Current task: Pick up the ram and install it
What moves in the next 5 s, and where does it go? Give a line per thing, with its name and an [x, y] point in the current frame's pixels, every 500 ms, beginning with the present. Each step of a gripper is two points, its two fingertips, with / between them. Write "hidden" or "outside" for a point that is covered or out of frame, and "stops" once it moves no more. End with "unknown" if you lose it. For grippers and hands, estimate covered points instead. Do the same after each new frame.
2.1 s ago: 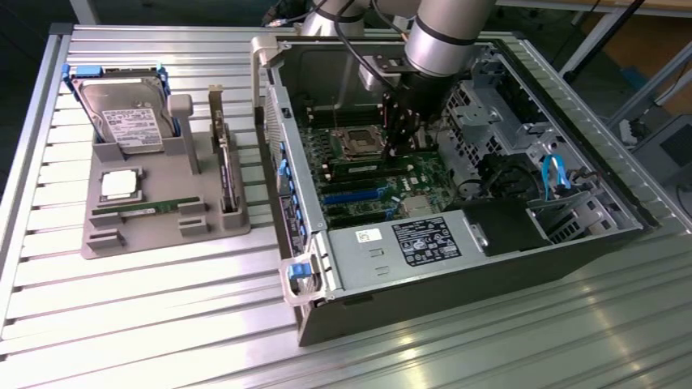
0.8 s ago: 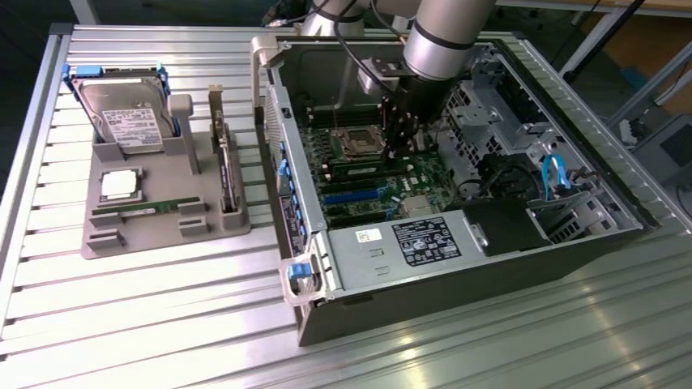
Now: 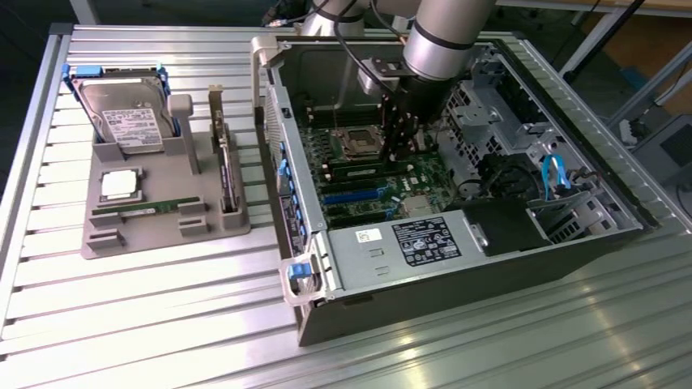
black robot gripper: [388, 163]/[387, 159] [388, 162]/[387, 158] [389, 160]/[388, 155] [390, 156]/[388, 152] [391, 154]/[390, 150] [393, 152]/[392, 147] [395, 149]/[394, 144] [397, 146]/[396, 142] [399, 142]/[398, 138] [402, 136]/[401, 132] [405, 130]/[404, 125]

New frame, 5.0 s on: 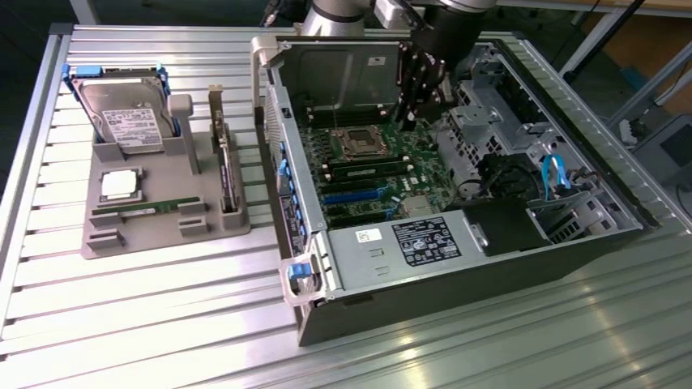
black robot gripper: [405, 130]/[404, 125] [407, 127]/[406, 122] [409, 123]/[407, 119] [410, 121]/[409, 117] [410, 120]/[409, 116] [410, 120]/[409, 115] [410, 119]/[409, 115] [412, 118]/[411, 114] [415, 118]/[414, 113] stops

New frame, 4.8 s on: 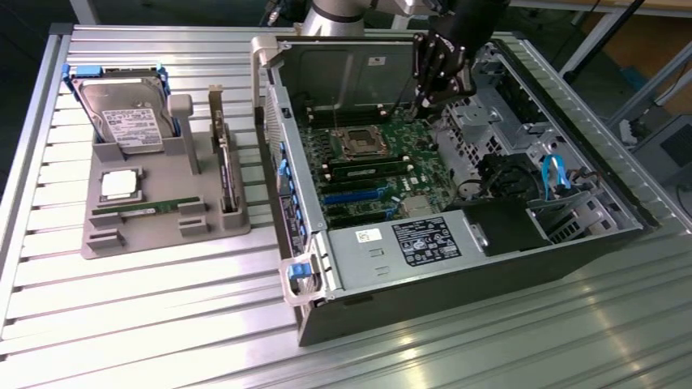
black robot gripper: [418, 118]/[417, 113] [418, 122]/[417, 118] [417, 125]/[416, 121] [416, 126]/[415, 122] [416, 128]/[415, 124] [415, 130]/[414, 126] [413, 133]/[412, 128] [412, 135]/[411, 130] [410, 138]/[409, 134] [408, 141]/[407, 137] [407, 145]/[405, 140]

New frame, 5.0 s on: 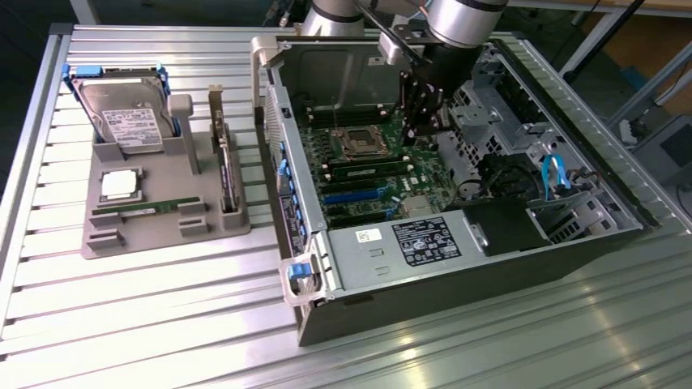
black robot gripper: [407, 145]/[405, 140] [405, 147]/[404, 143] [404, 149]/[403, 145] [403, 152]/[402, 147] [402, 155]/[401, 150] [400, 157]/[399, 153] [402, 158]/[401, 154] [405, 158]/[404, 154] [408, 159]/[407, 154] stops

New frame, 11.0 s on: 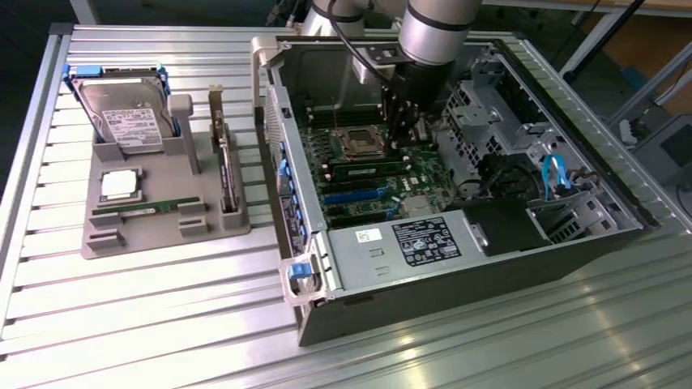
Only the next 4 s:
black robot gripper: [391, 156]/[390, 151] [387, 156]/[386, 151] [383, 156]/[381, 151] [377, 156]/[376, 151] [373, 156]/[372, 151] stops

